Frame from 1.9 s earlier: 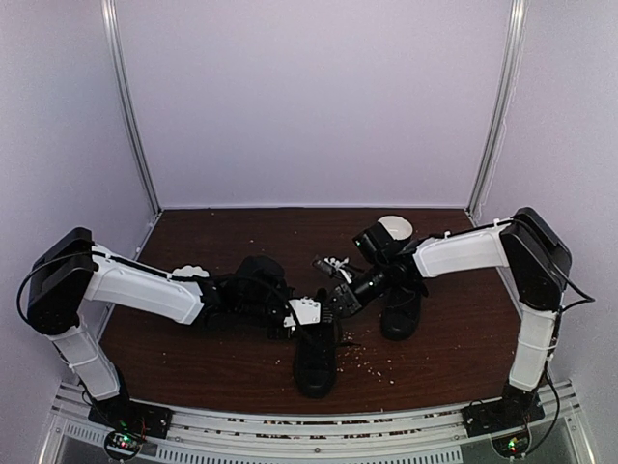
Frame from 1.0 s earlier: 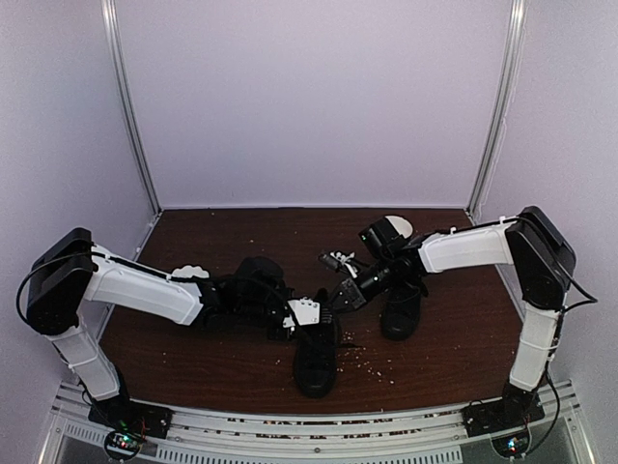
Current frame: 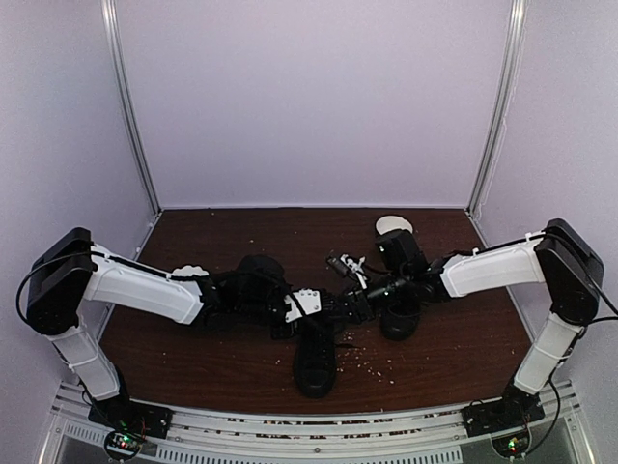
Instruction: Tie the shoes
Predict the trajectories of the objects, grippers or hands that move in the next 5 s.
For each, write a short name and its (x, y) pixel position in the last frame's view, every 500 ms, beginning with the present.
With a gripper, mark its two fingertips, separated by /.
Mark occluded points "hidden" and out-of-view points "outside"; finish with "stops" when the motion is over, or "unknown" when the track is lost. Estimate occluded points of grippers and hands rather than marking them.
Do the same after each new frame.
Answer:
robot's left gripper: (317, 317)/(317, 317) (317, 315)/(317, 315) (318, 311)/(319, 317) (307, 305)/(309, 320) (305, 332)/(308, 347) (283, 309)/(290, 331) (292, 303)/(299, 324) (302, 310)/(307, 329) (300, 321)/(300, 321) (296, 331)/(296, 331) (289, 335)/(289, 338)
robot's right gripper: (322, 318)/(325, 313) (316, 315)/(318, 311) (321, 319)/(321, 319) (323, 320)/(323, 320) (322, 320)/(323, 317) (338, 316)/(344, 307) (330, 345)/(336, 334) (326, 339)/(326, 339) (336, 339)/(336, 339) (347, 358)/(347, 358) (347, 360)/(347, 360)

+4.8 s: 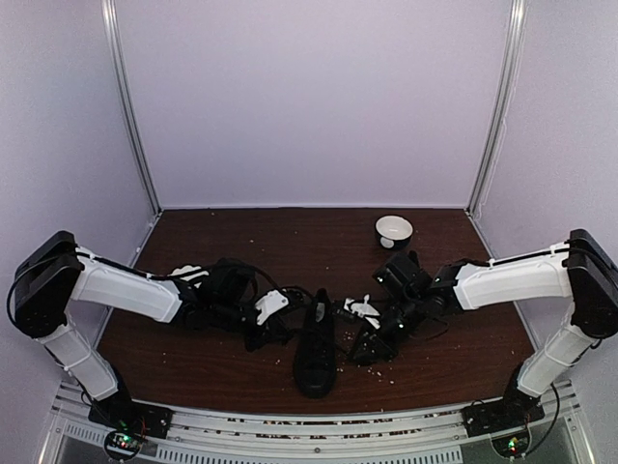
robot's left gripper: (291, 337)/(291, 337) (285, 317)/(289, 333) (307, 339)/(310, 355) (313, 341)/(313, 342) (298, 338)/(298, 338) (284, 342)/(284, 342) (283, 340)/(287, 351) (301, 306)/(302, 333) (316, 314)/(314, 329) (307, 306)/(305, 330) (308, 309)/(302, 341)
robot's right gripper: (348, 361)/(348, 361) (340, 352)/(340, 352) (337, 344)/(337, 344) (338, 343)/(338, 343) (337, 346)/(337, 346) (343, 355)/(343, 355) (346, 354)/(346, 354) (344, 348)/(344, 348) (344, 353)/(346, 346) (324, 324)/(327, 318) (316, 329)/(318, 325)

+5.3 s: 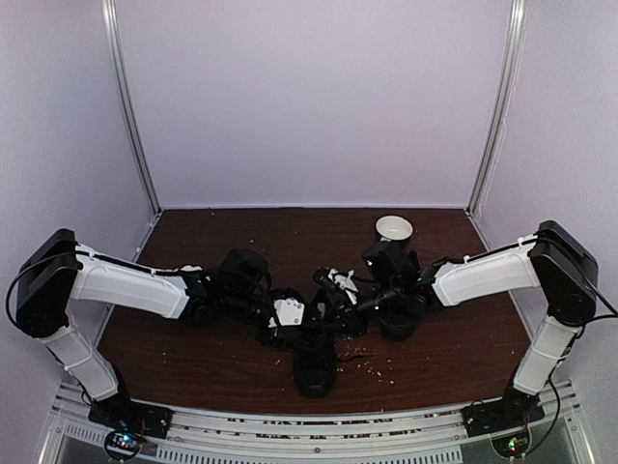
robot's left gripper: (313, 313)/(307, 343) (312, 316)/(307, 343) (316, 313)/(313, 338) (320, 316)/(318, 328) (319, 313)/(319, 322) (320, 314)/(320, 314) (319, 315)/(319, 315) (319, 316)/(319, 316) (317, 318)/(317, 318) (316, 318)/(316, 318) (318, 313)/(318, 313)
robot's right gripper: (318, 328)/(318, 328) (317, 327)/(317, 327) (318, 316)/(318, 316) (319, 320)/(319, 320) (325, 327)/(325, 327) (328, 323)/(329, 320) (322, 314)/(322, 313) (318, 316)/(318, 315) (315, 318)/(317, 317) (317, 323)/(317, 323) (322, 316)/(322, 316)

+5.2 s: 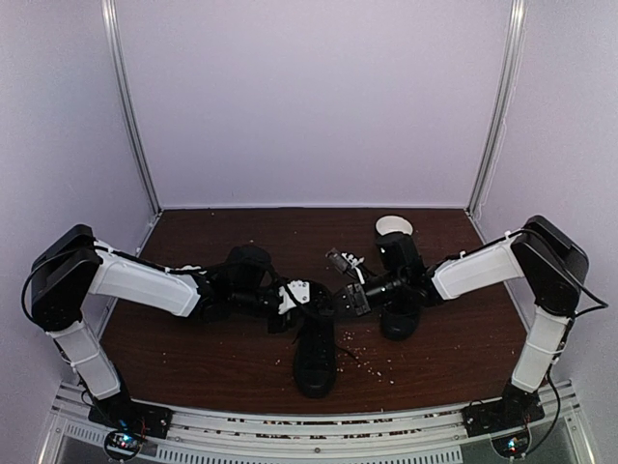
robot's left gripper: (318, 313)/(318, 313) (318, 313)/(318, 313) (318, 312)/(318, 312) (318, 312)/(318, 312) (319, 312)/(319, 312) (318, 311)/(318, 311) (315, 310)/(315, 326) (299, 305)/(300, 326) (301, 305)/(302, 324) (304, 307)/(304, 322) (303, 313)/(303, 313)
robot's right gripper: (319, 312)/(319, 312) (321, 321)/(321, 321) (315, 321)/(316, 320) (318, 321)/(319, 320) (315, 318)/(317, 318) (317, 318)/(317, 318) (326, 321)/(326, 321) stops

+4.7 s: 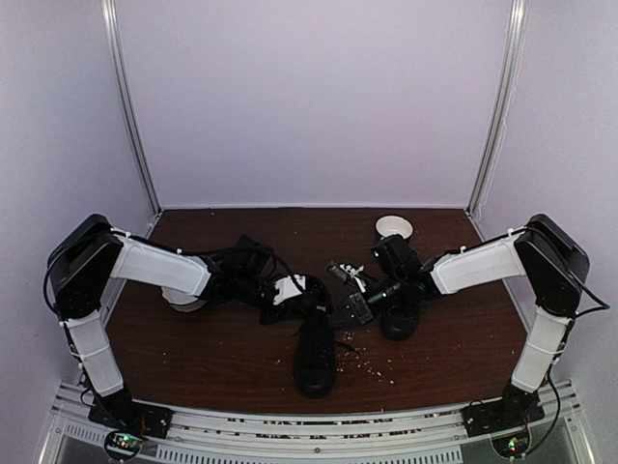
robot's left gripper: (305, 310)/(305, 316) (294, 317)/(294, 317) (280, 321)/(280, 321) (272, 314)/(272, 314) (270, 313)/(270, 313) (270, 314)/(270, 314) (274, 311)/(277, 323) (289, 307)/(291, 317) (301, 318)/(301, 327) (303, 316)/(303, 324) (306, 315)/(306, 319)
robot's right gripper: (327, 325)/(327, 325) (332, 317)/(332, 317) (341, 319)/(341, 319) (350, 332)/(350, 332) (354, 340)/(354, 340) (355, 340)/(355, 340) (352, 328)/(357, 326) (328, 298)/(332, 294) (331, 308)/(336, 304) stops

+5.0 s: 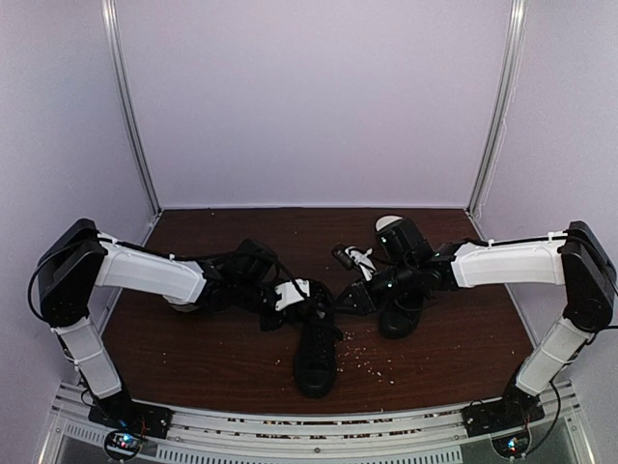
black shoelace: (318, 329) (317, 329) (315, 330) (314, 330) (315, 329) (316, 329) (316, 329) (315, 329) (309, 332) stops
robot's left gripper: (305, 316)/(305, 318) (298, 323)/(298, 323) (283, 338)/(283, 338) (287, 364)/(287, 364) (282, 336)/(283, 342) (299, 319)/(301, 332) (307, 318)/(308, 331) (299, 331)/(299, 331) (280, 348)/(280, 348) (270, 368)/(270, 368) (265, 374)/(267, 376)

